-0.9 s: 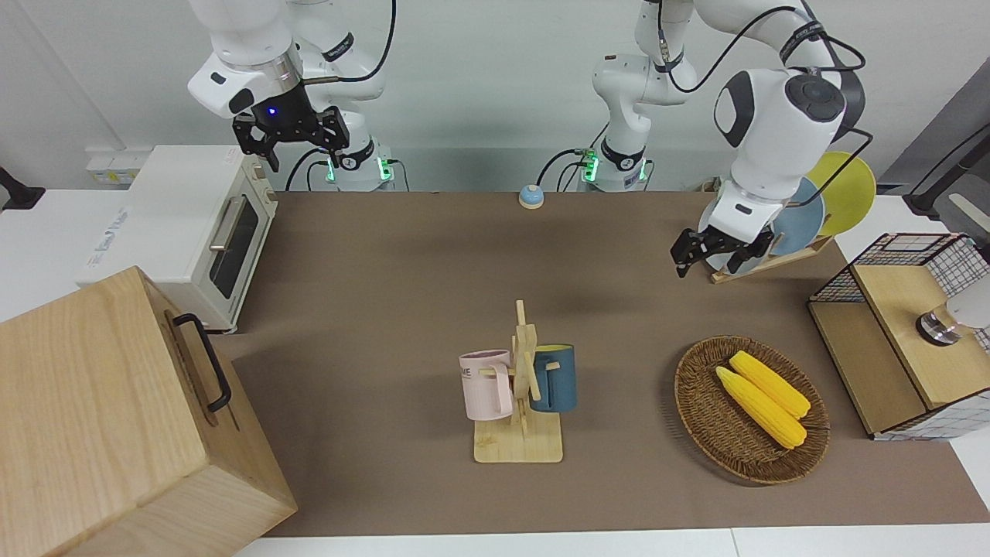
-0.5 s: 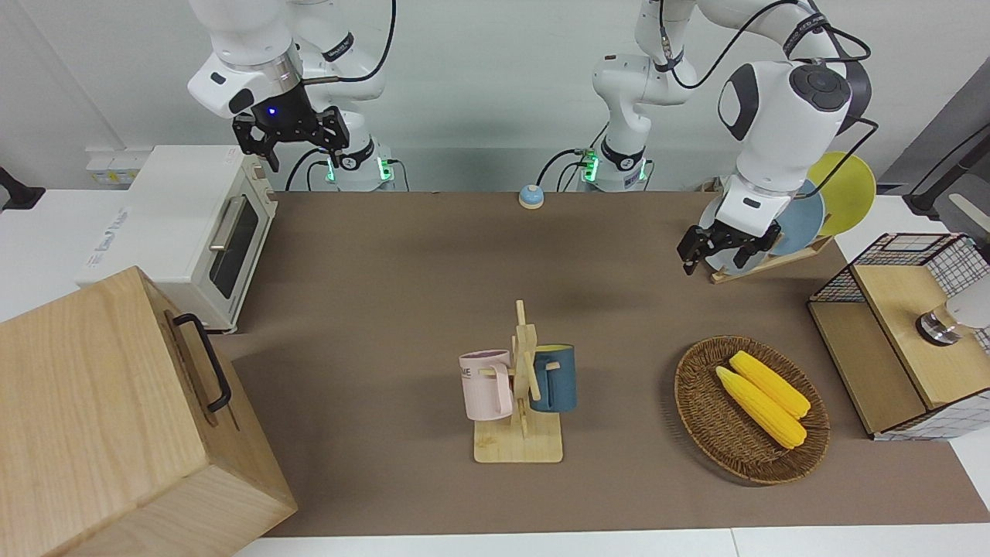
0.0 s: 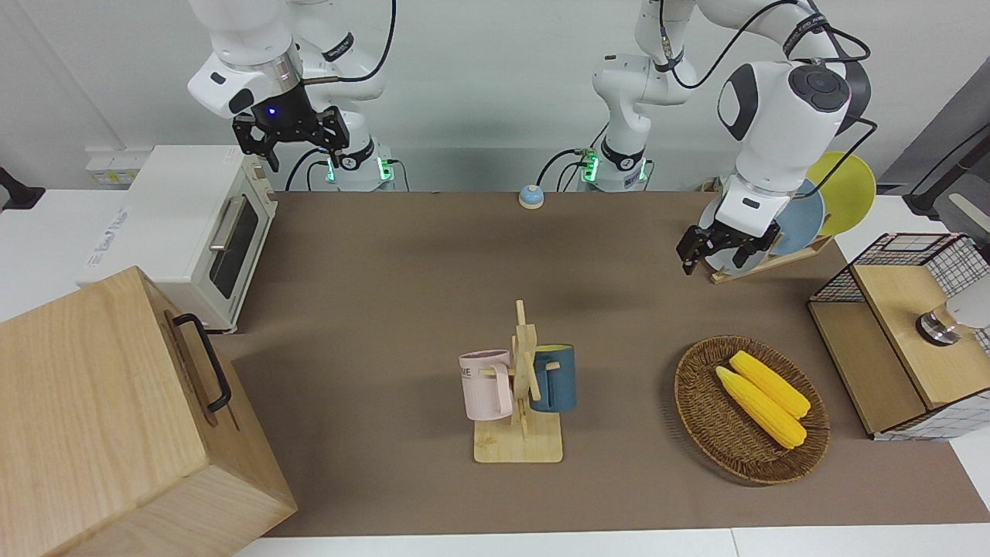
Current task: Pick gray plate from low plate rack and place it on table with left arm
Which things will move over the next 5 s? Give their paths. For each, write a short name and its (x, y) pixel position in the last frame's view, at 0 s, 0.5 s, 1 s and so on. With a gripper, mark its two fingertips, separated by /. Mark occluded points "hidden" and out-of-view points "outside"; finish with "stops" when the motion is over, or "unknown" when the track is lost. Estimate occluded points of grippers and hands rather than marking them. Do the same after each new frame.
gray plate: (736, 234) (736, 234) (736, 234) (736, 234) (736, 234) (735, 234) (736, 233) (741, 221) (691, 227) (620, 246) (614, 253)
robot's left gripper: (688, 271)/(734, 264) (684, 263)/(728, 256) (707, 237)/(751, 227) (733, 214)/(779, 199) (750, 209)/(794, 193) (750, 217)/(766, 212) (755, 215)/(762, 212) (765, 201)/(772, 198) (703, 205)/(709, 203) (637, 235)/(643, 234) (623, 248)/(648, 242)

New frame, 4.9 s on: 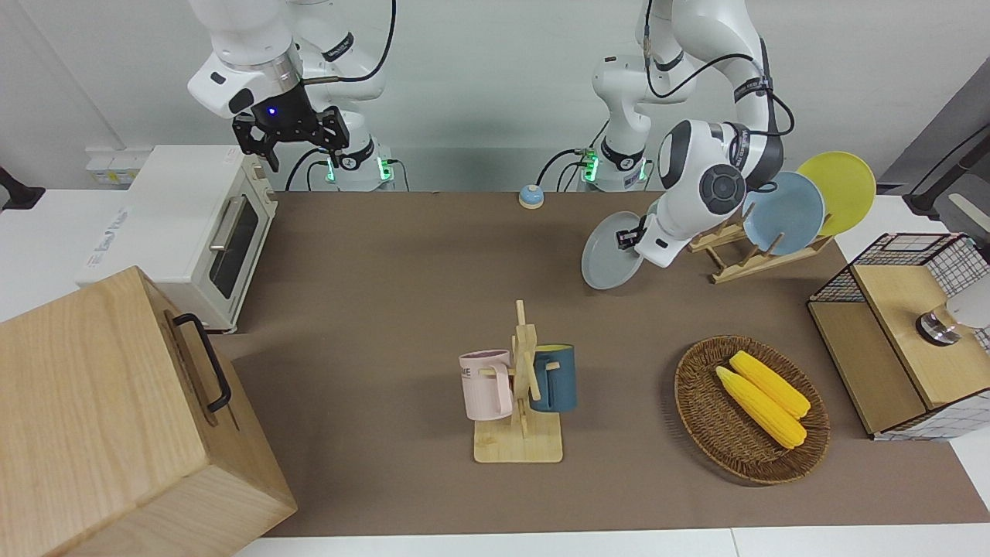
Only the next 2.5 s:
robot's left gripper: (623, 246)/(646, 241) (634, 253)/(672, 243) (650, 252)/(690, 238) (665, 240)/(708, 229) (686, 222)/(733, 221) (689, 221)/(736, 221)

